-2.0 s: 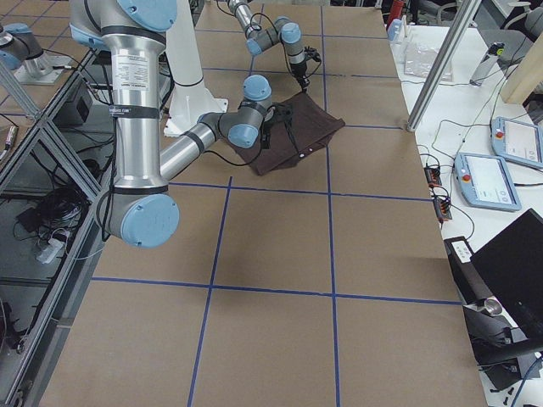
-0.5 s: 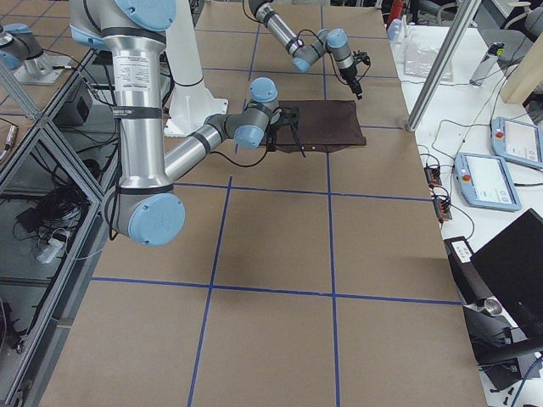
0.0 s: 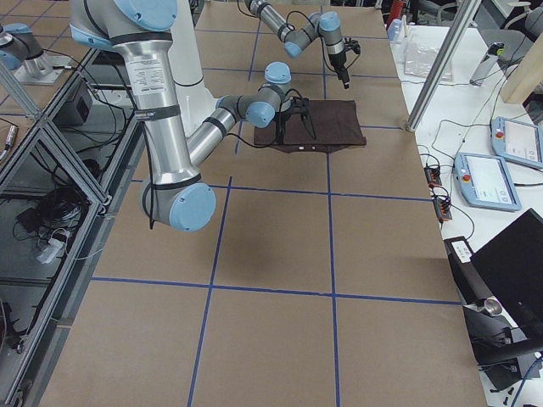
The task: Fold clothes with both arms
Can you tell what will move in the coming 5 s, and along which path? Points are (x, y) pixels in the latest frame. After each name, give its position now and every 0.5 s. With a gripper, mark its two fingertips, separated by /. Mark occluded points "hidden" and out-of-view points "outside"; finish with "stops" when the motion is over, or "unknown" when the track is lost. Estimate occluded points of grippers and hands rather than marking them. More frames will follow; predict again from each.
robot's left gripper: (340, 80)/(346, 89) (317, 67)/(321, 75) (311, 66)/(314, 74) stops
robot's right gripper: (282, 125)/(281, 143) (274, 126)/(274, 140) (264, 130)/(265, 142) (263, 131)/(264, 142) (261, 135)/(261, 146) (260, 138)/(261, 149) (262, 141)/(262, 151) (263, 148)/(264, 158) (262, 146)/(263, 157) (275, 129)/(277, 141) (276, 132)/(280, 144)

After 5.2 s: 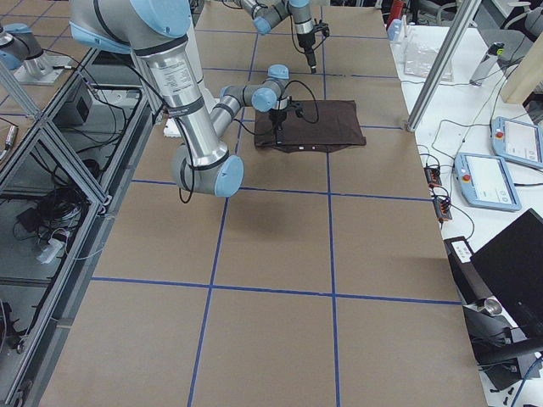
robot's right gripper: (275, 134)/(278, 146) (271, 139)/(274, 151) (272, 141)/(274, 153) (273, 150)/(275, 162) (276, 143)/(279, 155) (280, 126)/(284, 140) (276, 132)/(280, 142) (274, 137)/(276, 141) (275, 139)/(276, 140) (277, 145)/(277, 145) (271, 159)/(271, 160)

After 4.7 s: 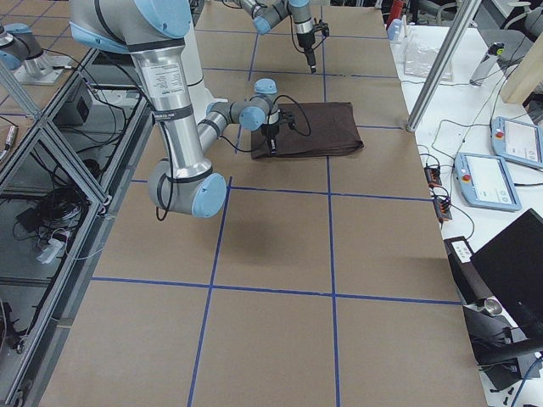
robot's left gripper: (310, 65)/(313, 73) (310, 65)/(313, 73) (299, 71)/(304, 77) (265, 92)/(272, 99) (243, 102)/(251, 110) (245, 105)/(252, 112) (247, 106)/(254, 112) (247, 107)/(253, 112) (250, 110)/(251, 111) (252, 105)/(252, 105) (253, 102)/(253, 102)
robot's right gripper: (273, 154)/(273, 154) (272, 157)/(272, 160) (287, 135)/(289, 149) (293, 123)/(294, 140) (294, 122)/(295, 139) (295, 122)/(296, 139) (295, 122)/(297, 139) (295, 123)/(297, 140) (295, 123)/(296, 140) (293, 124)/(293, 141) (277, 126)/(269, 141)

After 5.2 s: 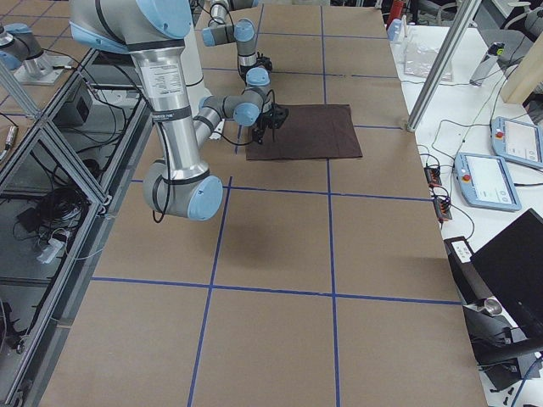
dark brown shirt: (303, 133) (303, 132) (303, 133) (303, 133) (303, 133) (304, 132) (299, 130) (294, 127) (293, 125) (298, 125) (303, 125)
robot's left gripper: (253, 102)/(253, 102) (254, 102)/(254, 102) (254, 101)/(254, 102) (254, 101)/(255, 101) (255, 101)/(255, 101) (255, 101)/(255, 101) (253, 95)/(253, 95) (236, 88)/(236, 88) (246, 84)/(247, 84) (286, 82)/(286, 82) (330, 88)/(333, 90)
robot's right gripper: (270, 129)/(261, 143) (260, 140)/(249, 153) (258, 145)/(246, 158) (255, 149)/(247, 157) (253, 148)/(249, 153) (256, 143)/(255, 143) (254, 135)/(253, 136) (242, 127)/(241, 128) (257, 123)/(257, 123) (296, 126)/(296, 127) (337, 136)/(334, 141)

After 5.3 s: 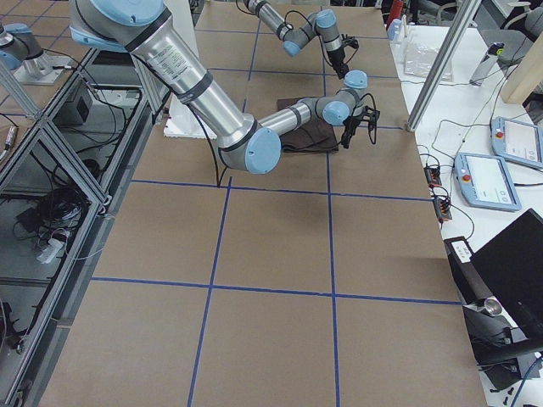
robot's left gripper: (341, 80)/(346, 85) (342, 56)/(346, 62) (337, 5)/(335, 14) outside outside outside stops
robot's right gripper: (351, 136)/(346, 147) (369, 150)/(367, 167) (371, 201)/(376, 223) (341, 246)/(347, 274) (327, 252)/(331, 280) (324, 246)/(326, 275) (315, 255)/(316, 285) (297, 263)/(296, 293) stops

